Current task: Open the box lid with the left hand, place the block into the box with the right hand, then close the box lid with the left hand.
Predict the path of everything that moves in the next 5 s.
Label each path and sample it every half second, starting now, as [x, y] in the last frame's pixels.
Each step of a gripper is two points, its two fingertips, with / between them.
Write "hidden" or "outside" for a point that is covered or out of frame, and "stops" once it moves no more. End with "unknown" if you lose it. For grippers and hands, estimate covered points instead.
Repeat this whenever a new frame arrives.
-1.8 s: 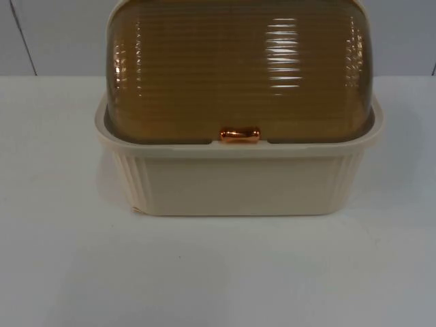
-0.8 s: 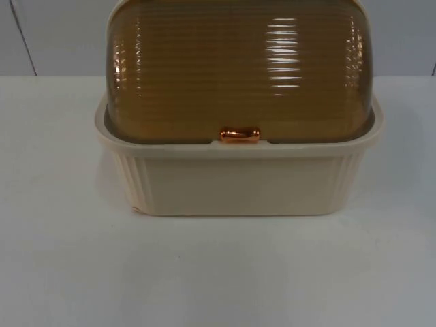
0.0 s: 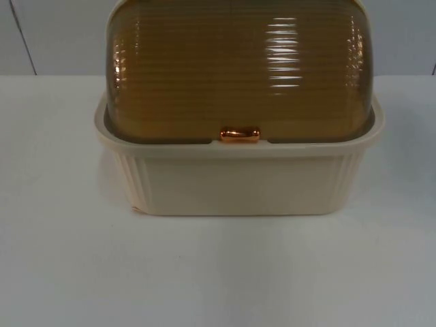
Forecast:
robot's left gripper: outside outside/[105, 14] outside/[216, 73] [274, 55]/[266, 141] [266, 93]/[259, 179] [270, 105]/[271, 135] [254, 134]/[254, 134] [245, 142]/[245, 142] [249, 160]/[249, 160] [241, 176]/[241, 176] [251, 164]/[251, 164]

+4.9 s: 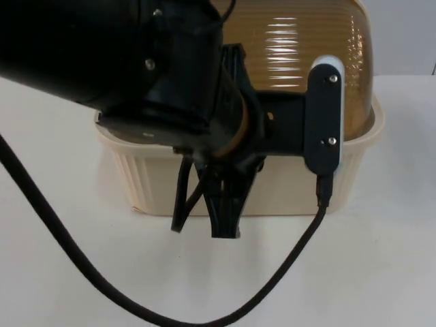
amber translucent box lid: [240, 69] [240, 69] [240, 69] [240, 69] [240, 68] [240, 56] [239, 38] [239, 23] stops
robot's left gripper: [248, 167]/[248, 167] [247, 156]/[247, 156] [247, 155]/[247, 155] [250, 154]/[250, 154] [246, 151]/[246, 151] [236, 127]/[236, 128] [235, 94]/[235, 94] [235, 18]/[235, 18] [232, 1]/[232, 2] outside outside

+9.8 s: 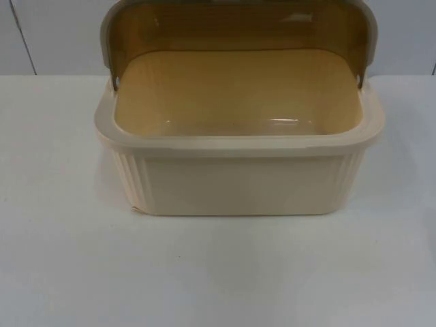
red block: hidden hidden hidden hidden hidden hidden hidden [302, 2] [289, 29] [282, 74] [274, 111]
robot's right gripper: outside outside outside outside outside outside outside outside [276, 32]/[310, 21] [280, 72]/[311, 63] [272, 98]/[302, 92]

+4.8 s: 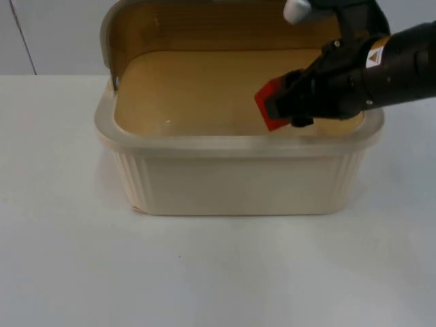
red block: [279, 103] [266, 123] [261, 141] [267, 142] stops
robot's right gripper: [273, 106]/[302, 97] [265, 112]/[312, 103] [277, 113]/[336, 101] [338, 36]/[407, 23] outside outside outside outside outside outside outside

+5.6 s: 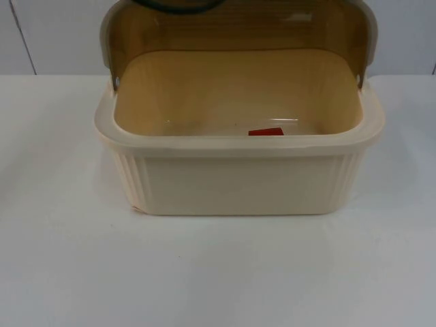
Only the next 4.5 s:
amber translucent box lid: [239, 26] [239, 24] [239, 23] [239, 37] [240, 60] [240, 69] stops
robot's left gripper: outside outside outside [247, 41]/[247, 41] [230, 141]/[230, 141] outside outside outside outside outside

